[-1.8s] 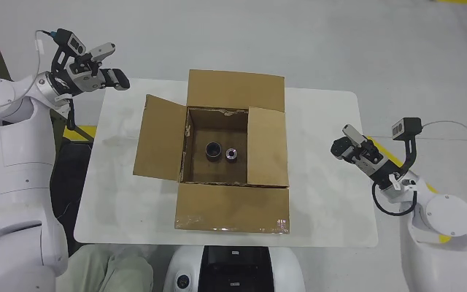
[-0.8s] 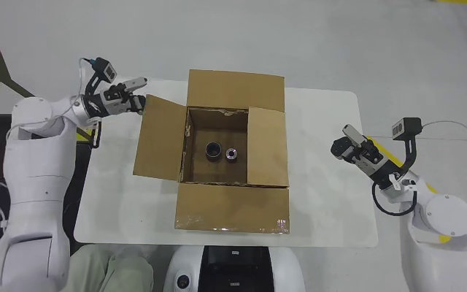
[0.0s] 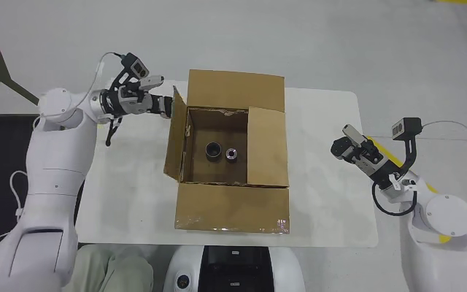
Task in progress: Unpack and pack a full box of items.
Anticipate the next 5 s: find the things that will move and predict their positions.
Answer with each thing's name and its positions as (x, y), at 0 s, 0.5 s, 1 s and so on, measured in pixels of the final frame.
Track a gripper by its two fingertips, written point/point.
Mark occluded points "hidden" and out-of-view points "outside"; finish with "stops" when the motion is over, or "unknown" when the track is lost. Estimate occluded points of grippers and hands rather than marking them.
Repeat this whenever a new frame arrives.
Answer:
robot's left gripper: (180, 107)/(159, 77) (205, 116)/(196, 90) (214, 123)/(218, 104) (212, 122)/(219, 106) (188, 90)/(179, 63) (167, 71)/(164, 44) (177, 71)/(181, 44) (193, 74)/(199, 45) (198, 71)/(194, 36) (196, 76)/(184, 34) (195, 89)/(183, 48)

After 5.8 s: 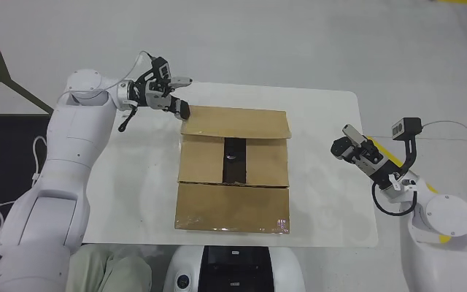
brown cardboard box: (233, 169) (233, 169) (233, 169) (233, 169) (233, 169) (233, 169) (233, 169) (234, 168) (234, 160) (234, 152) (234, 150)
robot's left gripper: (193, 112)/(189, 79) (192, 120)/(190, 87) stops
robot's right gripper: (347, 126)/(335, 142) (347, 126)/(335, 142) (347, 126)/(335, 142) (347, 126)/(335, 142) (347, 126)/(335, 142) (323, 153)/(319, 170) (291, 186)/(297, 200) (275, 199)/(282, 214) (276, 195)/(277, 210) (280, 185)/(277, 199) (285, 168)/(280, 179)

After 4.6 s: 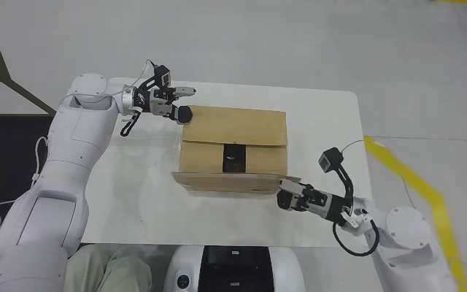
robot's left gripper: (191, 119)/(193, 89) (191, 119)/(193, 89) (191, 119)/(193, 89) (191, 119)/(193, 89) (191, 119)/(193, 89) (191, 119)/(193, 89) (190, 112)/(186, 81) (174, 95)/(158, 62) (167, 57)/(148, 8) stops
robot's right gripper: (281, 182)/(278, 195) (283, 166)/(279, 176) (278, 148)/(278, 160) (279, 133)/(279, 147) (281, 126)/(282, 145) stops

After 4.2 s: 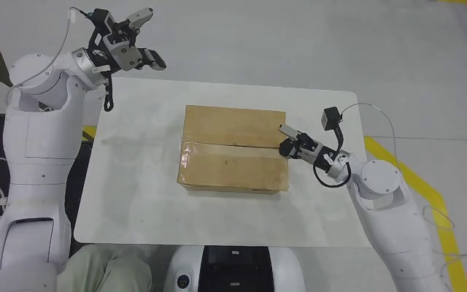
robot's left gripper: (167, 57)/(148, 8) (167, 57)/(148, 8) (169, 59)/(150, 11) (161, 75)/(139, 35) (151, 101)/(131, 72) (149, 106)/(130, 78) (144, 109)/(118, 81) (144, 142)/(121, 122) (141, 146)/(120, 129) (156, 161)/(142, 142) (162, 155)/(152, 137)

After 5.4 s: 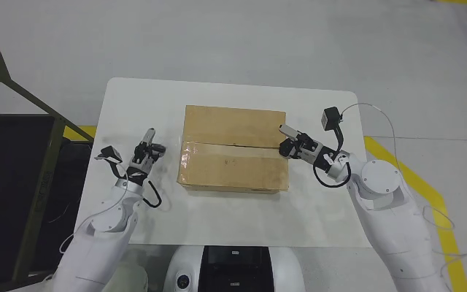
clear packing tape strip: (158, 139) (158, 139) (158, 139) (157, 139) (158, 134) (167, 129) (187, 132) (205, 140) (211, 144) stops
robot's left gripper: (159, 144)/(151, 129) (150, 138)/(144, 128) (147, 134)/(141, 126) (135, 126)/(135, 125) (134, 114)/(133, 114) (146, 99)/(146, 99) (204, 114)/(204, 114) (231, 131)/(231, 131) (242, 139)/(249, 142) (234, 140)/(258, 151) (210, 127)/(225, 133)

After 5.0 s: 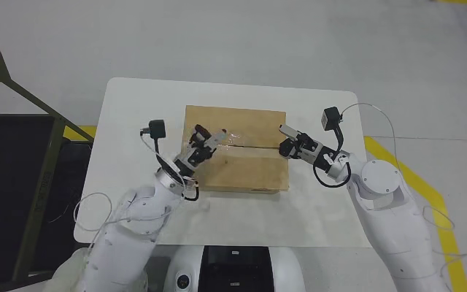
robot's left gripper: (210, 127)/(225, 133) (167, 112)/(169, 108) (132, 105)/(123, 90) stops
robot's right gripper: (281, 125)/(282, 146) (281, 126)/(282, 146) (281, 125)/(282, 146) (281, 125)/(282, 146) (281, 126)/(282, 146) (261, 126)/(266, 143) (239, 131)/(252, 147) (233, 126)/(245, 139) (238, 128)/(252, 139) (230, 133)/(259, 135) (220, 144)/(261, 133)

